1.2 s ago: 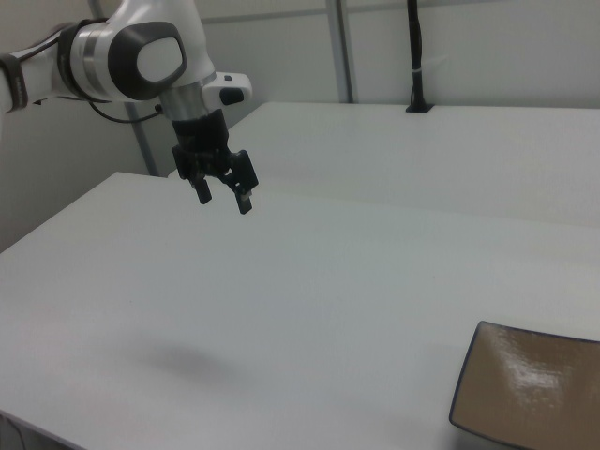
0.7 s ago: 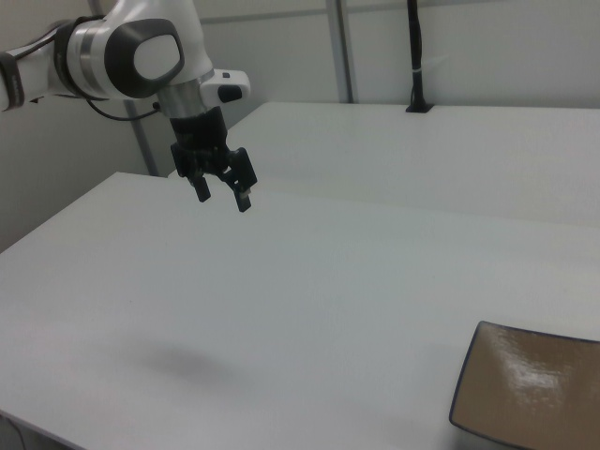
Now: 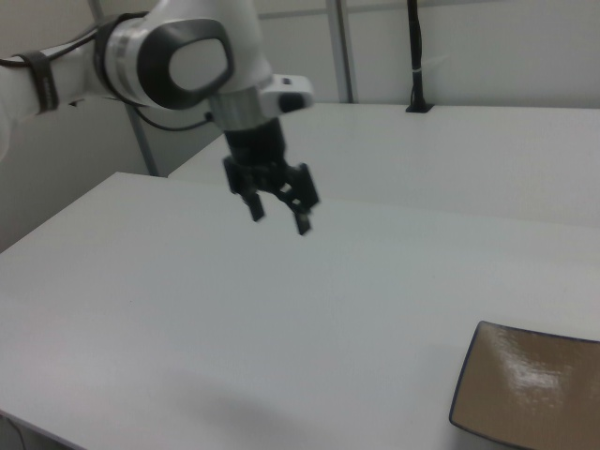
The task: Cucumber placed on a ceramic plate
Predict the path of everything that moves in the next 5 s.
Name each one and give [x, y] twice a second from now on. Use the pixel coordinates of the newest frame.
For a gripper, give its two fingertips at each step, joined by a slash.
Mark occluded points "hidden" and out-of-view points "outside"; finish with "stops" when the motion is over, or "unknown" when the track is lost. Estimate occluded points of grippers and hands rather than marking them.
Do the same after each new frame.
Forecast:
green cucumber: hidden hidden hidden hidden hidden hidden hidden hidden [519, 430] [523, 412] [527, 394]
black robot gripper: [259, 219]/[305, 233] [356, 316]/[418, 341] [438, 419]/[505, 433] outside outside outside outside outside [503, 424]/[542, 445] [517, 396]/[551, 417] [530, 369]/[560, 389]

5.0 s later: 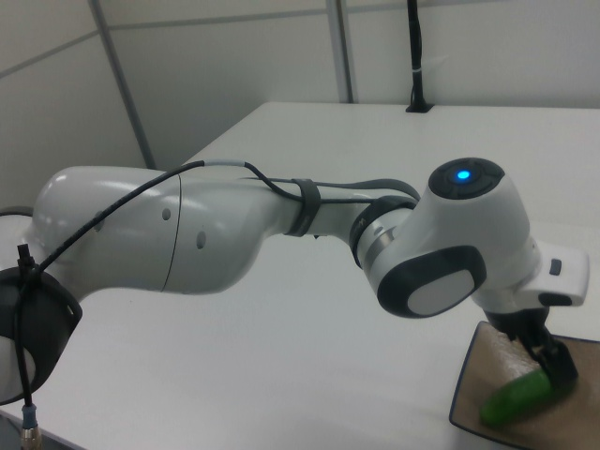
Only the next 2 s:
black robot gripper: [531, 368]/[561, 388] [430, 278]/[469, 306] [352, 228]/[394, 256] [292, 211]/[332, 231] [233, 194]/[271, 207]

